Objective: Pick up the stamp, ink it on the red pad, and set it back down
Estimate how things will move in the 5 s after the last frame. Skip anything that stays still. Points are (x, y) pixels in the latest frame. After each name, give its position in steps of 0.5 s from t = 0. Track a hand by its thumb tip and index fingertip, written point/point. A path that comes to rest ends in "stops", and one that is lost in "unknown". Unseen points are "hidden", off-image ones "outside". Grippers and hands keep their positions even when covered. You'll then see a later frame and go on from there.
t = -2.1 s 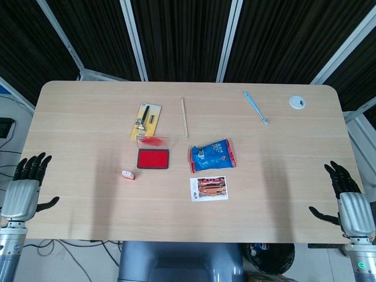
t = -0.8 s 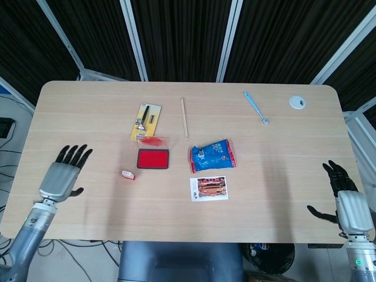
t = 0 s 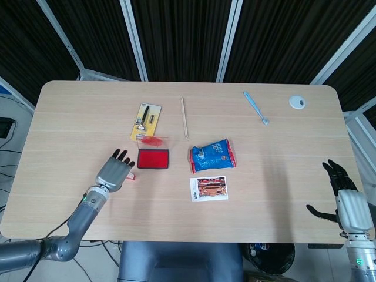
small white and red stamp: (129, 175) (129, 175) (129, 175) (129, 175) (129, 176) (128, 175) (130, 170) (136, 161) (141, 155) (145, 156) (148, 157)
left robot hand: (125, 179)/(134, 163) (126, 178)/(136, 165) (126, 178)/(135, 164) (126, 178)/(135, 165) (126, 178)/(136, 166) (126, 177)/(133, 167) (128, 173)/(135, 162) (133, 164)/(140, 153) (139, 159)/(144, 149) (143, 159)/(148, 150) (146, 161)/(152, 151)

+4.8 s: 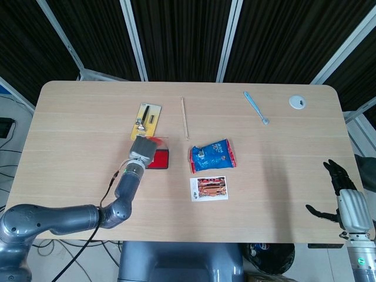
small white and red stamp: (148, 157) hidden hidden hidden hidden hidden hidden hidden hidden (125, 171) (127, 175)
left robot hand: (146, 160)/(152, 151) (146, 161)/(153, 152) (147, 162)/(153, 153) (147, 162)/(153, 153) (147, 162)/(153, 153) (146, 162)/(153, 153) (146, 162)/(153, 153) (145, 162)/(152, 153) (138, 163)/(146, 154) (122, 174)/(129, 164) (125, 178)/(132, 168)

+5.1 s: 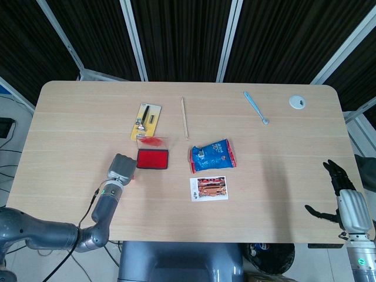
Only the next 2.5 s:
left robot hand: (125, 179)/(132, 169) (125, 179)/(132, 169) (125, 179)/(131, 169) (124, 179)/(133, 164) (120, 177)/(131, 147) (114, 175)/(125, 137)

